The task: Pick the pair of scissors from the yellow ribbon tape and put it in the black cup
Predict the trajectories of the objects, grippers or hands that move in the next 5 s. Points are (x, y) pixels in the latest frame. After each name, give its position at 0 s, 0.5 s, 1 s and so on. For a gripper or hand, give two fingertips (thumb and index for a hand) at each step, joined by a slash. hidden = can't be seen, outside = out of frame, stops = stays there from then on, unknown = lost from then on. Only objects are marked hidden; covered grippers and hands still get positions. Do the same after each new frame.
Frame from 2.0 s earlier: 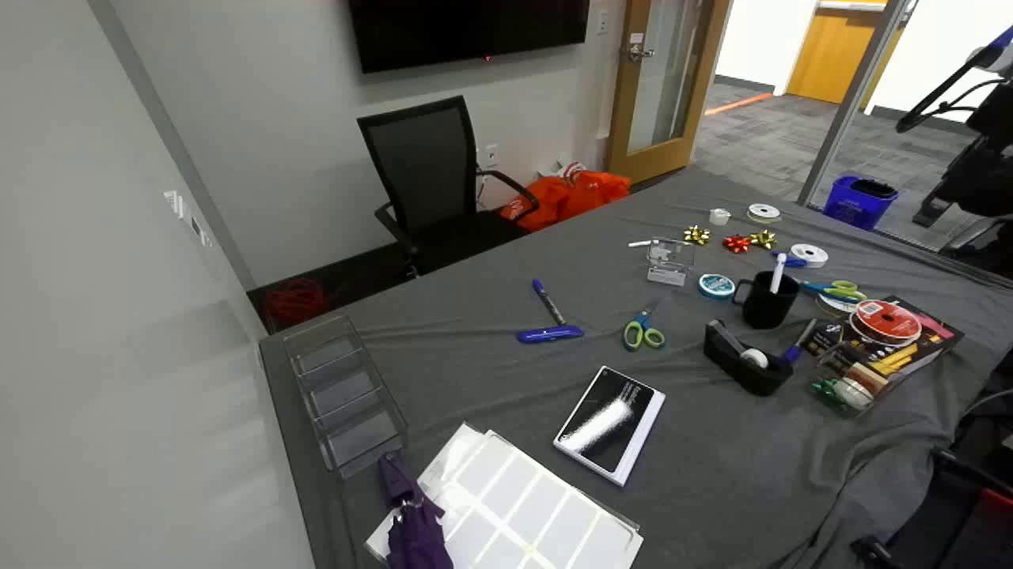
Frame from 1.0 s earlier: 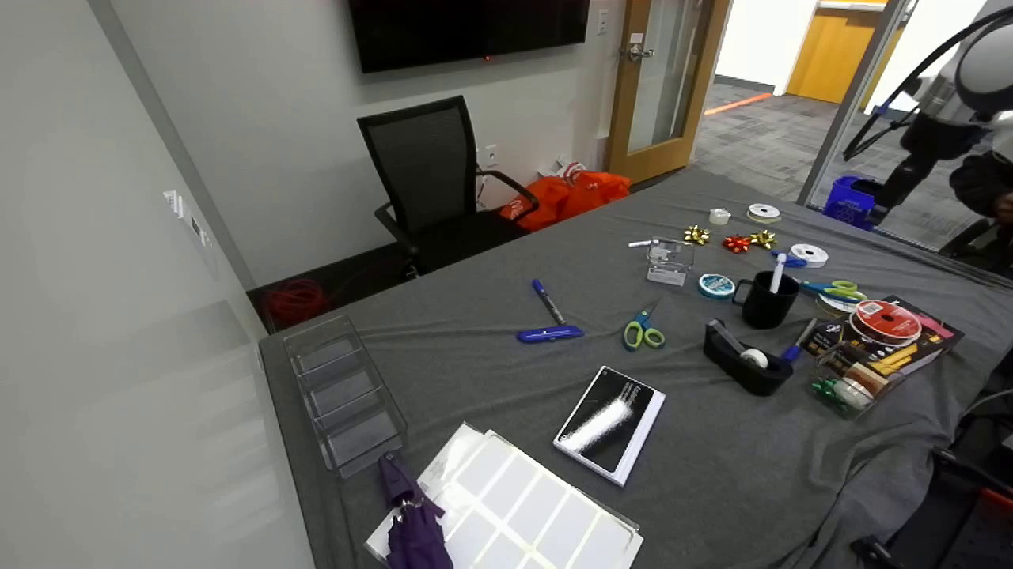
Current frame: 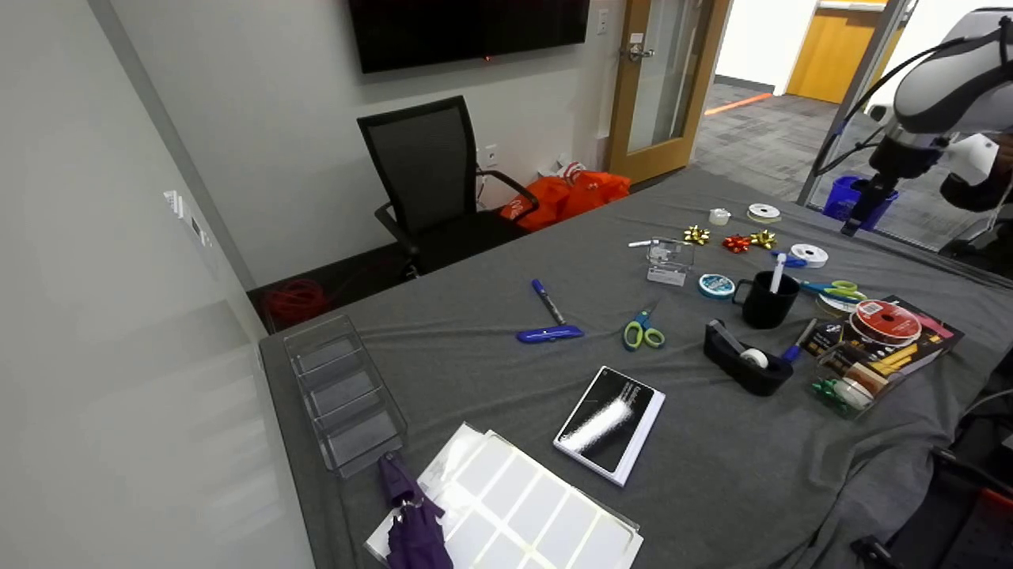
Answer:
green and blue scissors: (833, 289) (833, 289) (833, 289) (832, 289) (831, 288) (832, 287) (832, 287) (836, 284) (855, 274) (873, 265) (911, 252)
gripper: (862, 213)/(850, 232) (843, 235)/(829, 249) (835, 256)/(821, 270) (833, 279)/(820, 293) (830, 275)/(817, 290) (829, 276)/(817, 291) (821, 280)/(814, 290) (817, 283)/(812, 289) (823, 268)/(819, 273) (836, 260)/(832, 265) (883, 258)/(881, 262)

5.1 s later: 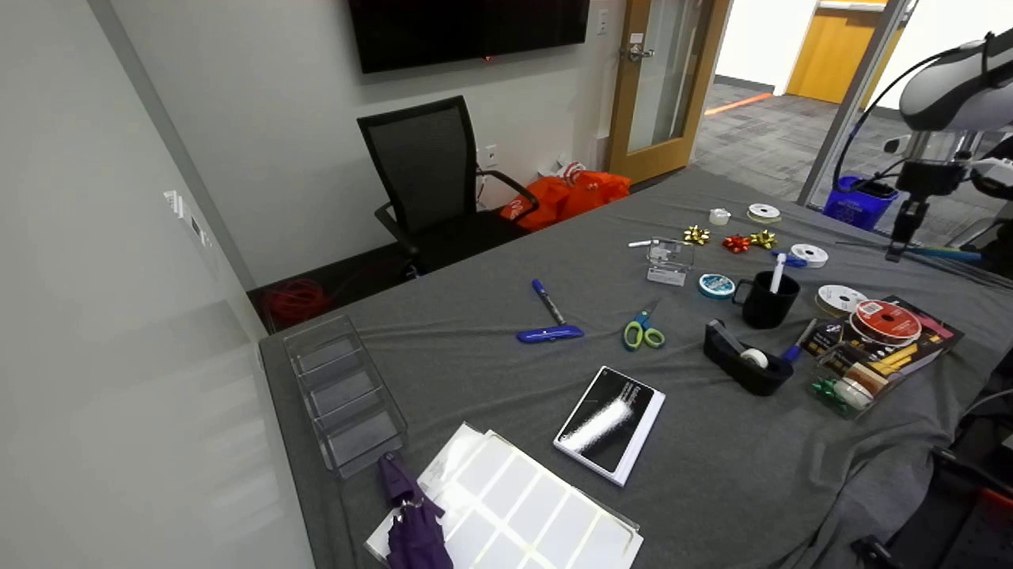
green and blue scissors: (923, 250) (968, 236) (953, 247) (913, 256) (873, 266) (836, 273) (813, 271) (802, 273) (800, 275) (805, 265) (807, 264)
human hand: outside outside outside outside outside (993, 186)/(1004, 201) (983, 197)/(997, 211) (980, 201)/(997, 217) stops
gripper: (895, 256)/(893, 259) (949, 248)/(947, 250) (933, 260)/(930, 262) (894, 264)/(885, 265) (849, 282)/(834, 283) (826, 286)/(810, 287) (804, 283)/(789, 282) (790, 293)/(775, 292) (793, 293)/(778, 292) (798, 280)/(783, 279) (800, 281)/(785, 280)

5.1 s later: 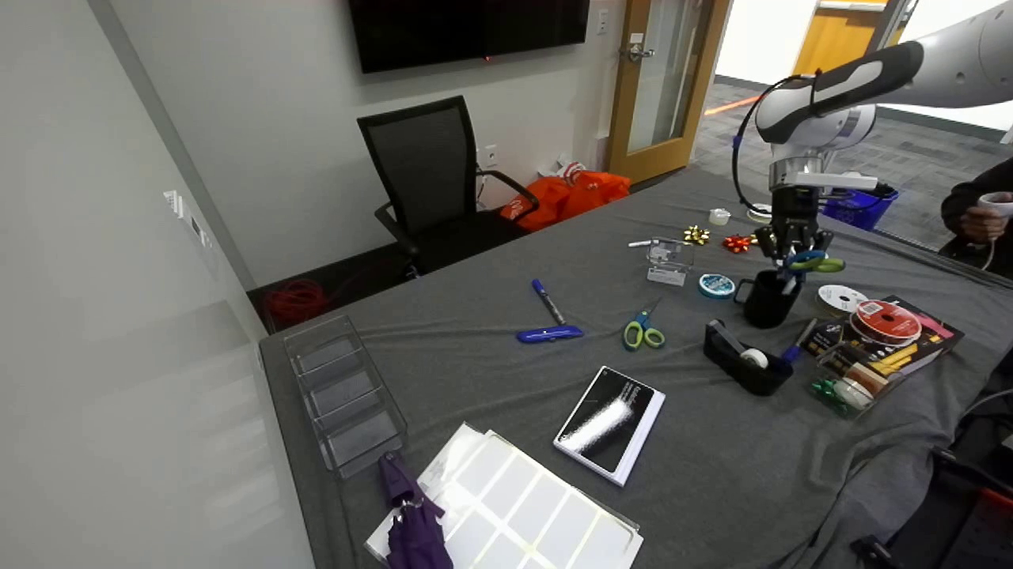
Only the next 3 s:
green and blue scissors: (807, 264) (802, 267) (794, 275) (787, 287) (779, 292) stops
human hand: (986, 205)/(1002, 223) (977, 213)/(993, 231) (971, 219)/(987, 236) (977, 217)/(992, 235) (988, 203)/(1002, 220) (1003, 181)/(1009, 197) (1010, 171)/(1010, 187)
gripper: (800, 282)/(785, 281) (794, 285)/(780, 284) (788, 294)/(773, 293) (787, 294)/(770, 293) (801, 288)/(763, 287) (812, 273)/(770, 274) (813, 235)/(775, 237)

